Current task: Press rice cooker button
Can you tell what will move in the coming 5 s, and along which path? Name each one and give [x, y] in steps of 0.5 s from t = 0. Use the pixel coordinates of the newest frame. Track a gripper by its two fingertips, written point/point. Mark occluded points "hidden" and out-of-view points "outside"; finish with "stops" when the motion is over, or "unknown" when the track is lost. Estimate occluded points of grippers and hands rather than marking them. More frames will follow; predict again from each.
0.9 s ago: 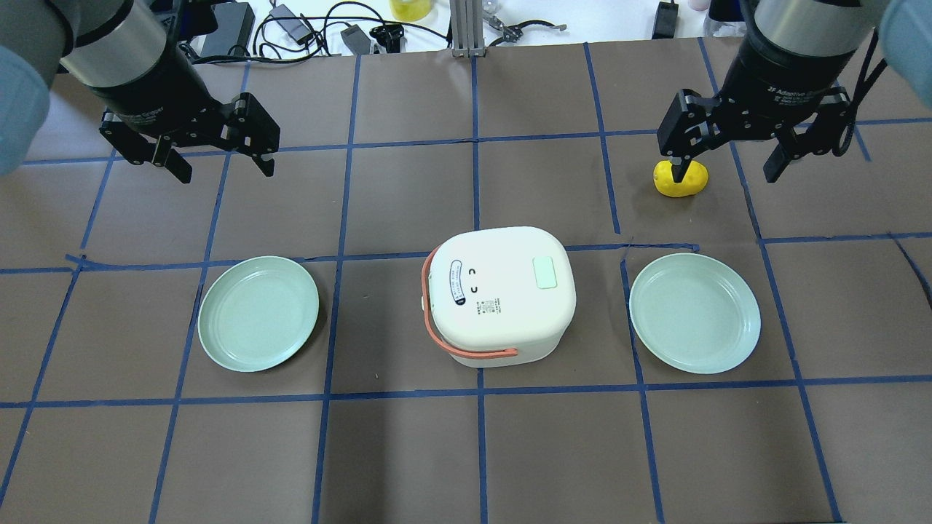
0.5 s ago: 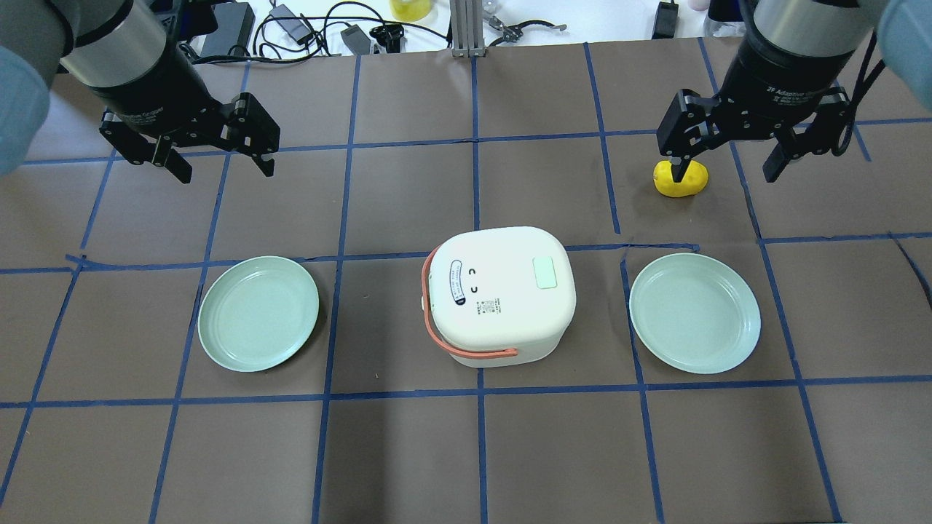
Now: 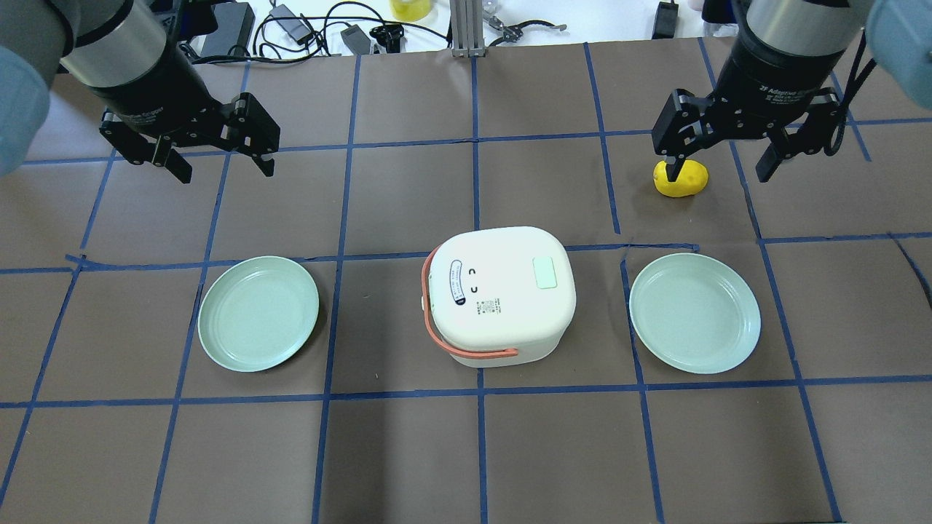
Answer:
robot's right gripper: [674, 175]/[758, 175] [674, 170]/[758, 170] [670, 174]/[754, 175] [650, 180]/[705, 187] [618, 209]/[618, 209] [577, 227]/[577, 227] [559, 244]/[559, 244] [548, 254]/[548, 254] stops

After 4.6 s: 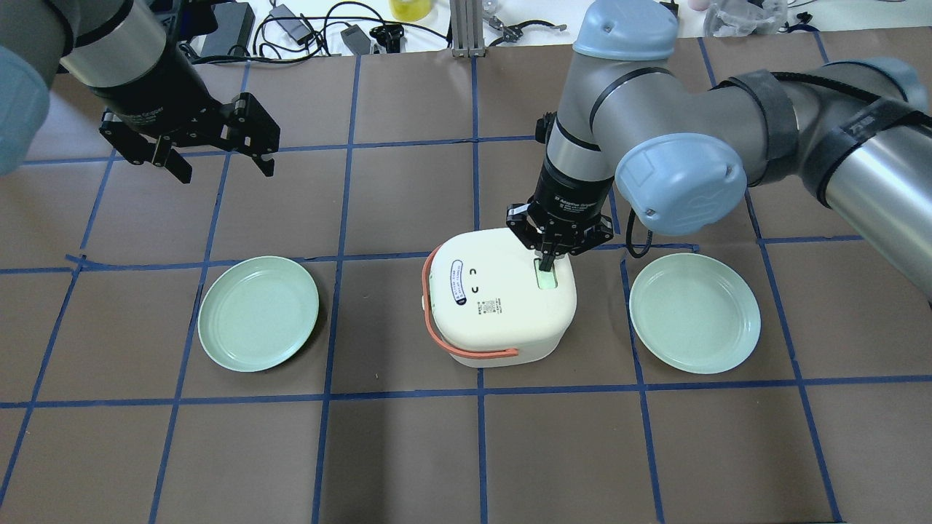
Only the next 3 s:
robot's right gripper: [546, 264]/[546, 264] [546, 250]/[546, 251] [539, 199]/[568, 205] [557, 169]/[629, 180] [598, 170]/[671, 174] [635, 178]/[714, 179] [639, 180]/[719, 182]

